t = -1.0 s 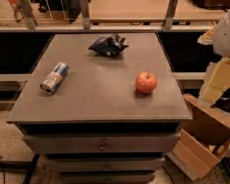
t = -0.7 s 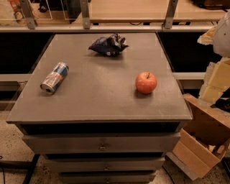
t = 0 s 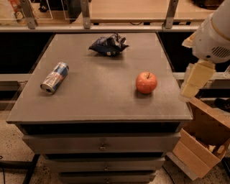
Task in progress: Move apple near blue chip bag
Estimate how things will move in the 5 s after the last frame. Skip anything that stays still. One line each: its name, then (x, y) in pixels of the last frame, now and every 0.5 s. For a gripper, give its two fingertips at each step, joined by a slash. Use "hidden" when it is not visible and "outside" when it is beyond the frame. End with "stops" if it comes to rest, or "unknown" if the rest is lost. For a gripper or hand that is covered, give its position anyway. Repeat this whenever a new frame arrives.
red apple: (146, 83) (146, 83) (146, 83) (146, 83) (146, 83) (145, 83) (144, 83) (141, 75) (139, 63) (137, 56) (138, 54)
robot gripper: (183, 100)/(183, 44) (169, 99)/(170, 50) (159, 101)/(162, 57) (152, 102)/(156, 64) (144, 100)/(148, 70) (141, 96)/(145, 74) (141, 95)/(143, 75) (138, 87)/(140, 68) (134, 74)/(138, 57) (132, 66)/(135, 50) (133, 63)/(136, 48)

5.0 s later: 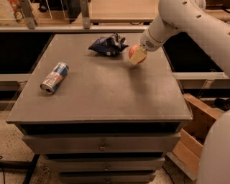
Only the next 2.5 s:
robot gripper: (133, 63)/(136, 48) (132, 63)/(136, 48) (132, 63)/(135, 48) (129, 64)/(137, 45) (127, 67)/(139, 40) (133, 66)/(145, 40)

